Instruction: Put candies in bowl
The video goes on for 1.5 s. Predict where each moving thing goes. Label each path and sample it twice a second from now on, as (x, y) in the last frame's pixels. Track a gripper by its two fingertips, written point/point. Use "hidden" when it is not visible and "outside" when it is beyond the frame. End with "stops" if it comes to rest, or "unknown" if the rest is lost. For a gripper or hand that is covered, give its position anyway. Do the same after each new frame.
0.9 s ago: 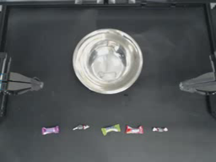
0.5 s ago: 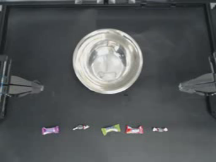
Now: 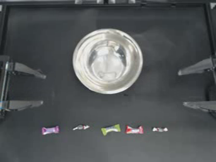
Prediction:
left gripper: (46, 77)/(43, 102) (47, 88)/(45, 112) (48, 98)/(47, 121) (50, 112)/(49, 131)

